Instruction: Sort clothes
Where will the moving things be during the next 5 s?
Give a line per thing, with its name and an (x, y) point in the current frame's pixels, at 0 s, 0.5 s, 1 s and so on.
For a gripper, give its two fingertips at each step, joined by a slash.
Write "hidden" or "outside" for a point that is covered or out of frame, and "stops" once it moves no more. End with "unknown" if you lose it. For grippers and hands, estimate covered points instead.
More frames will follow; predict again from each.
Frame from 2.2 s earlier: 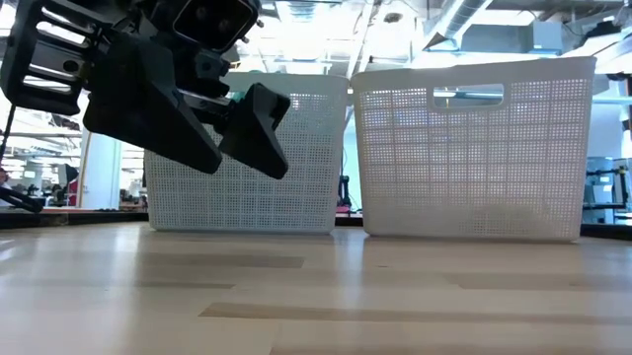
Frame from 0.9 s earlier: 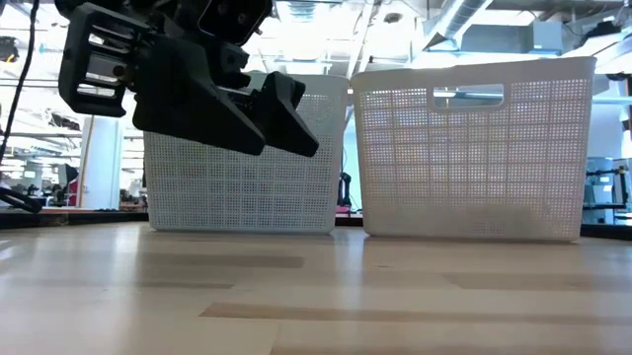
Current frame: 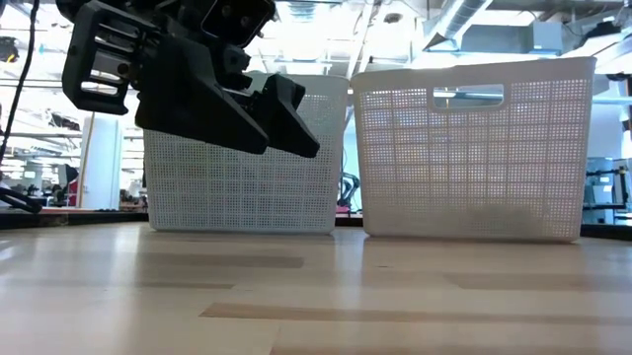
white cloth with black line pattern: hidden hidden hidden (523, 200) (504, 133) (504, 80) (496, 26) (470, 7) (466, 46) (468, 98) (470, 147)
robot's left gripper: (316, 168)/(269, 170) (316, 168)/(269, 169) (324, 156)/(280, 154) (337, 135)/(297, 129) (364, 75)/(332, 59) outside outside (299, 59)/(262, 47) (269, 107)/(229, 100) (264, 117)/(223, 111) (263, 120)/(221, 114)
robot's right gripper: outside outside outside (594, 189)/(591, 191) (490, 71)/(487, 73) (471, 2)/(468, 6) outside outside outside (411, 58)/(412, 57) (430, 126)/(431, 125)

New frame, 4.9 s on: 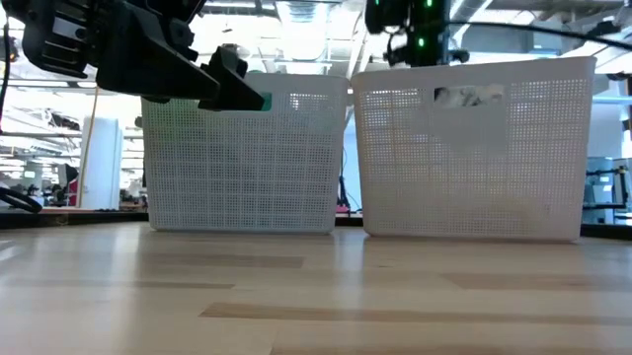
white cloth with black line pattern: (469, 140) (473, 163) (474, 166) stops
robot's left gripper: (263, 119)/(222, 113) (261, 123)/(219, 118) (261, 124)/(220, 117) (261, 124)/(220, 116) (261, 105)/(222, 92) (234, 21)/outside outside outside outside (126, 2)/outside outside
robot's right gripper: (426, 113)/(428, 112) (442, 164)/(443, 163) (437, 178)/(443, 176) (422, 156)/(434, 154) (410, 74)/(423, 81) (430, 3)/(437, 21) outside outside outside outside outside

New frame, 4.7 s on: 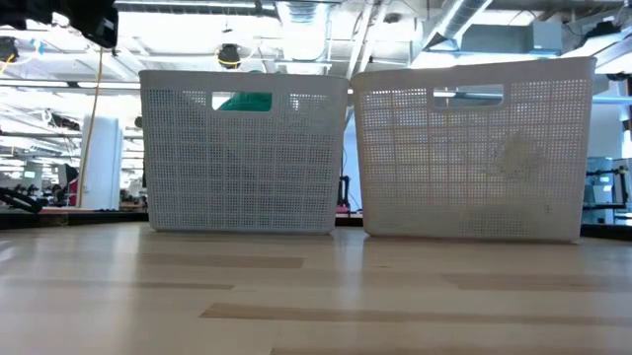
robot's left gripper: outside (118, 1)/outside outside (104, 28)/outside (107, 42)/(38, 8) (114, 51)/(52, 22) (116, 53)/(55, 25) (117, 54)/(58, 27) stops
robot's right gripper: outside outside outside outside outside/(614, 10) (604, 35)/(571, 49) (606, 26)/(573, 44) (605, 34)/(573, 51) (597, 78)/(568, 91) outside outside

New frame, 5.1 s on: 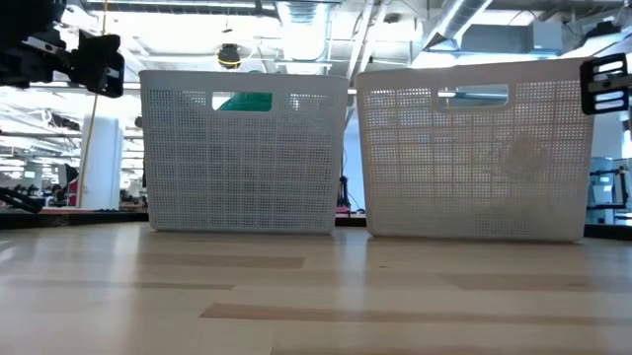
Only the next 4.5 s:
robot's left gripper: (118, 60)/(59, 35) (117, 69)/(57, 43) (112, 100)/(54, 74) stops

